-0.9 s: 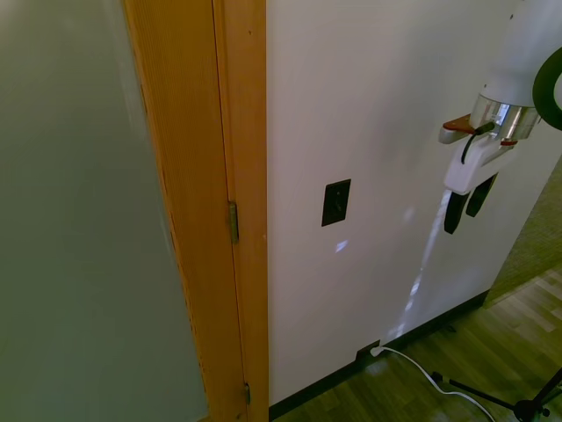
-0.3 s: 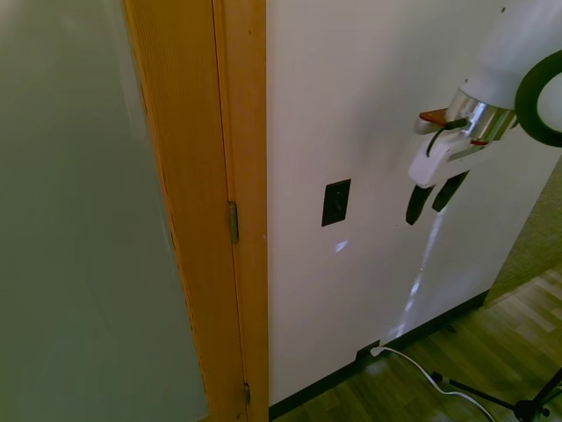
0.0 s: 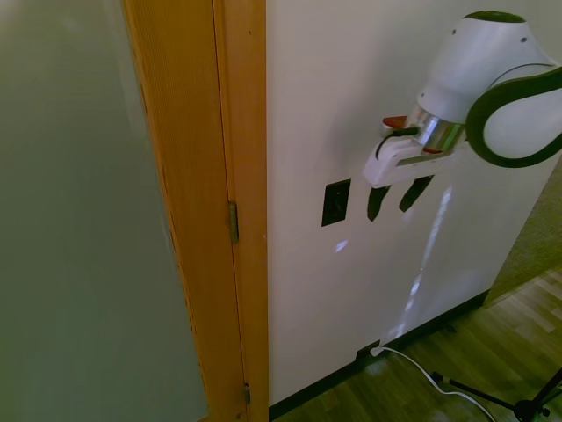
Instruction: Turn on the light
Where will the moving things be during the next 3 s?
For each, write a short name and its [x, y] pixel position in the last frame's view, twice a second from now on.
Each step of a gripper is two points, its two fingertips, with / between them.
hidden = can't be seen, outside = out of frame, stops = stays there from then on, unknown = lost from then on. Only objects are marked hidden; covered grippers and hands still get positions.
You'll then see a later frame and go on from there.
robot gripper: [371, 221]/[402, 211] [340, 224]/[372, 215] [334, 219]/[366, 211] [333, 215]/[352, 209] [336, 212]/[343, 210] [336, 210]/[342, 209] [345, 198]/[349, 197]

